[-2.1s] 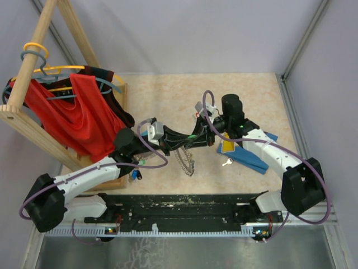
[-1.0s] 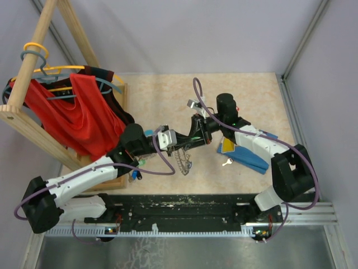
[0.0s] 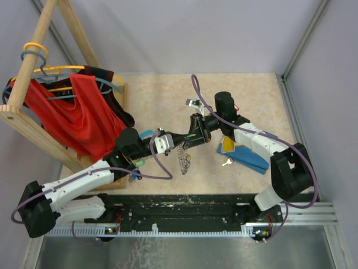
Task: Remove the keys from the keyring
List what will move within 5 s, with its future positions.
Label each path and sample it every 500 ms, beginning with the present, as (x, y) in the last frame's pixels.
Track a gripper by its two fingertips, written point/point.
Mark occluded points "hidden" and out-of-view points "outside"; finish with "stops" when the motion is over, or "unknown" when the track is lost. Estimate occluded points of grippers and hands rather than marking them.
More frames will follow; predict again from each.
large metal keyring disc with small rings: (183, 158) (183, 157) (183, 157) (184, 156) (186, 151) (184, 151) (180, 153) (180, 156) (178, 155) (176, 154) (174, 151)
key with green tag: (190, 136) (187, 138) (186, 138) (185, 135) (185, 131) (186, 131) (186, 132) (184, 135) (179, 134) (177, 137) (178, 140)
robot's left gripper: (190, 136)/(190, 136) (187, 137)/(187, 137) (186, 138)/(186, 138) (186, 135)/(186, 135) (186, 133)/(186, 133) (186, 131)/(186, 131) (186, 133)/(186, 133) (187, 138)/(187, 138) (180, 133)/(180, 133) (180, 138)/(180, 138) (181, 141)/(181, 141)
robot's right gripper: (183, 148)/(182, 148) (183, 146)/(183, 146) (183, 147)/(183, 147) (184, 145)/(184, 145) (185, 140)/(185, 139) (185, 138)/(185, 137) (190, 141)/(187, 136) (195, 145)/(191, 137) (205, 118)/(203, 113) (198, 78)/(199, 73) (197, 133)/(196, 125)

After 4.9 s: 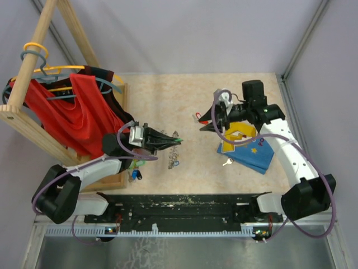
large metal keyring disc with small rings: (174, 151) (175, 151) (176, 152) (177, 152) (178, 154) (180, 155) (178, 152) (178, 151) (180, 152) stops
key with green tag: (178, 141) (180, 136) (181, 132) (182, 130) (181, 132) (180, 134) (178, 132) (181, 131) (182, 130) stops
robot's left gripper: (181, 141)/(181, 141) (181, 133)/(181, 133) (184, 129)/(184, 129) (186, 130)/(186, 130) (186, 128)/(186, 128) (181, 132)/(181, 132) (181, 133)/(181, 133) (183, 132)/(183, 132) stops
robot's right gripper: (199, 128)/(198, 121) (188, 141)/(187, 135) (183, 138)/(182, 132) (181, 139)/(180, 134) (180, 136)/(180, 135) (182, 137)/(182, 136) (182, 139)/(181, 136) (184, 144)/(182, 138) (181, 142)/(180, 137) (181, 140)/(180, 135) (181, 138)/(181, 137)

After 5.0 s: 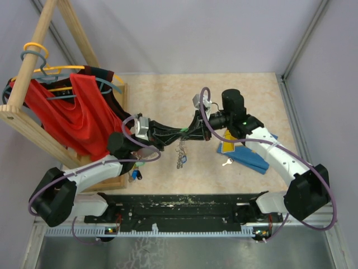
large metal keyring disc with small rings: (181, 152) (183, 152) (177, 151) (181, 153) (181, 152) (180, 151) (178, 151) (175, 150) (171, 150) (174, 149) (178, 151)
key with green tag: (184, 131) (180, 134) (180, 131) (182, 131) (183, 131) (184, 131) (177, 133) (177, 130) (177, 127) stops
robot's left gripper: (186, 131)/(186, 131) (181, 135)/(181, 135) (183, 132)/(183, 132) (185, 131)/(185, 131) (186, 132)/(186, 132) (186, 132)/(186, 132) (178, 133)/(178, 133) (177, 130)/(177, 130) (179, 129)/(179, 129) stops

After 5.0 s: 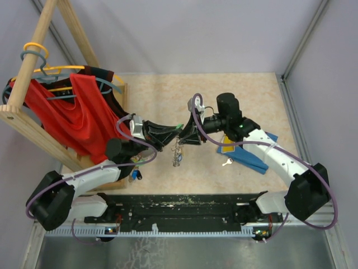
large metal keyring disc with small rings: (178, 151) (179, 152) (179, 152) (180, 153) (181, 154) (181, 152) (180, 154) (177, 162) (176, 170) stops
key with green tag: (179, 127) (180, 127) (181, 127) (178, 130) (175, 134) (177, 134) (178, 133) (175, 128) (179, 120) (198, 113) hidden
robot's left gripper: (181, 128)/(181, 128) (182, 128)/(182, 128) (183, 129)/(183, 129) (177, 133)/(177, 133) (177, 135)/(177, 135) (180, 137)/(180, 137) (180, 134)/(180, 134) (179, 130)/(179, 130) (176, 124)/(176, 124) (199, 115)/(199, 115) (206, 108)/(211, 106)
robot's right gripper: (178, 142)/(178, 137) (178, 141)/(177, 137) (178, 138)/(178, 138) (179, 136)/(179, 135) (179, 138)/(179, 137) (180, 138)/(180, 138) (183, 132)/(183, 132) (181, 132)/(181, 132) (187, 129)/(187, 128) (216, 114)/(217, 112) (222, 111)/(224, 109)

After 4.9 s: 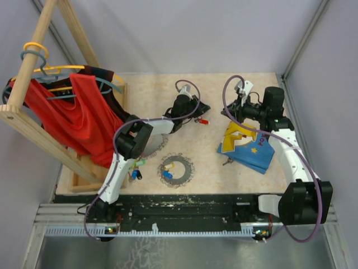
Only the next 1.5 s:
robot's left gripper: (207, 109)/(209, 108) (196, 102)/(205, 102) (176, 91)/(188, 105) (159, 99)/(171, 115)
robot's right gripper: (222, 112)/(223, 109) (224, 112)/(228, 107) (229, 102)/(245, 90) (236, 82)/(255, 75)

